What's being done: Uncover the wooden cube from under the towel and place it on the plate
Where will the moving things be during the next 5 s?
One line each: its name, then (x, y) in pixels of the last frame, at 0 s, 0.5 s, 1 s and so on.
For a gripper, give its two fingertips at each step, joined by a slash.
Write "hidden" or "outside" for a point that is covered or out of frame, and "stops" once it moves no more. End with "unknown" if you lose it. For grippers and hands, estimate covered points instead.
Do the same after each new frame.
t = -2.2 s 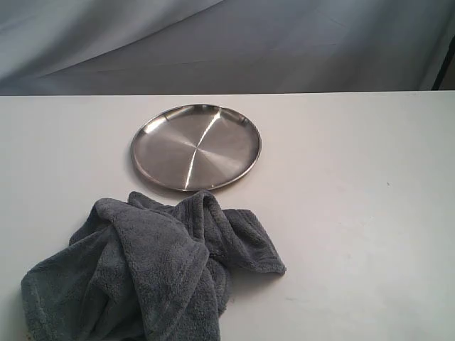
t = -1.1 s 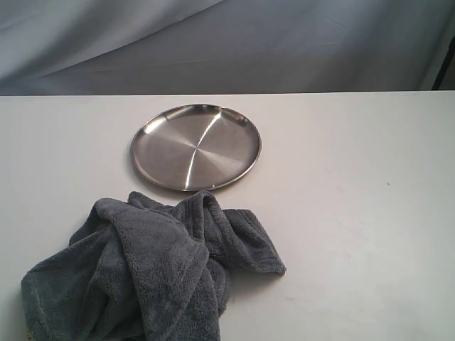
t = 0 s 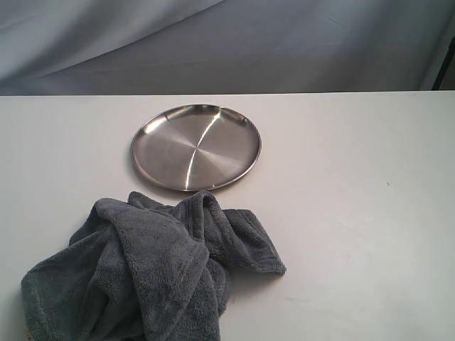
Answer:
robot's right gripper: outside outside outside outside outside (273, 48)/(273, 48) (220, 137)/(220, 137) (217, 141)/(217, 141) (220, 127)/(220, 127) (176, 175)/(176, 175) (140, 223)/(140, 223)

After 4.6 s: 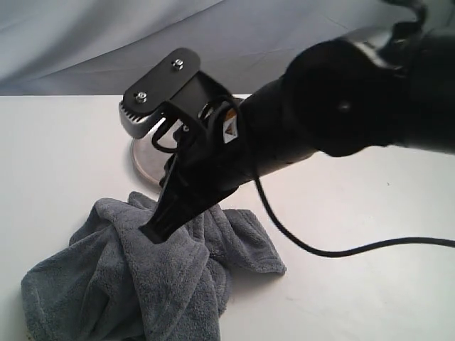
robot's right gripper: (169, 186)/(169, 186) (130, 223)/(130, 223) (108, 154)/(108, 154) (142, 161)/(142, 161) (143, 265)/(143, 265) (119, 281)/(119, 281) (114, 186)/(114, 186) (116, 190)/(128, 173) (80, 261)/(120, 191) (89, 253)/(130, 196) (109, 225)/(112, 222)

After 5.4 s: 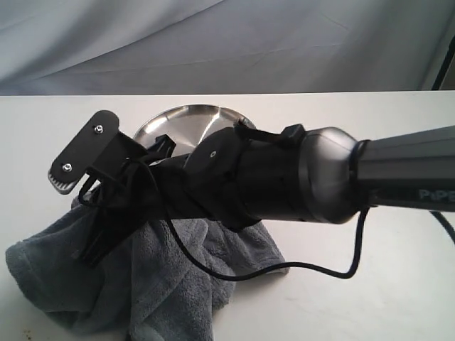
grey towel: (142, 262) (130, 251) (119, 248) (103, 249) (88, 250) (84, 227) (105, 158) (226, 131) (279, 170) (305, 220) (310, 252)
robot's right gripper: (92, 201)/(95, 197) (73, 174)/(76, 170) (49, 183)/(53, 179) (22, 183)/(26, 178) outside outside (16, 11)/(21, 5) outside (291, 43)/(295, 40) (303, 145)/(306, 143) (293, 237)/(296, 235)

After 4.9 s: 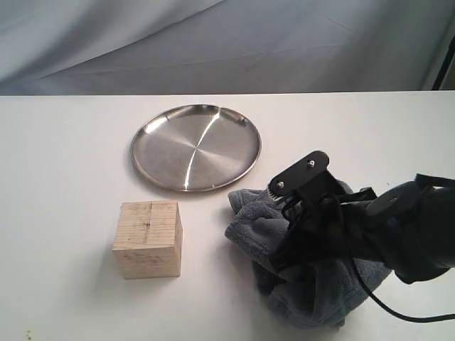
robot's right gripper: (295, 228)/(298, 226) (278, 241)/(301, 226) (244, 224)/(296, 188) (216, 239)/(259, 183) (206, 221)/(244, 168) (138, 185)/(138, 185) (164, 216)/(164, 216) (159, 225)/(168, 185) (145, 232)/(168, 170) (159, 256)/(172, 194) (139, 279)/(149, 212)

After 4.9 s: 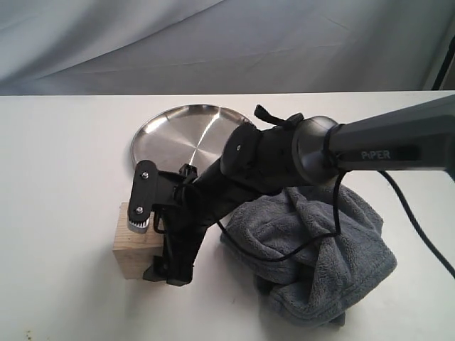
wooden cube: (148, 239) (141, 248) (131, 209) (164, 147) (192, 114) (198, 106) (201, 116) (202, 123) (200, 124) (204, 139) (204, 139)
robot's right gripper: (148, 277)/(157, 212) (135, 275)/(142, 219) (128, 250)/(137, 193) (147, 145)/(179, 102) (169, 114)/(205, 81) (178, 112)/(214, 88) (183, 124)/(218, 101) (183, 124)/(219, 103) (181, 124)/(217, 105) (184, 138)/(224, 118) (178, 136)/(221, 114)

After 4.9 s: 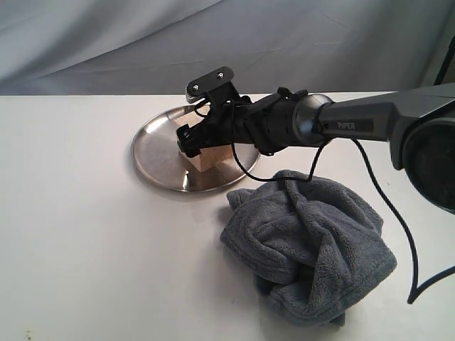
robot's right gripper: (183, 138)/(226, 116) (150, 102)/(197, 77) (185, 70)/(207, 50) (292, 41)/(292, 41) (420, 177)/(420, 177) (444, 207)/(444, 207) outside outside outside outside outside

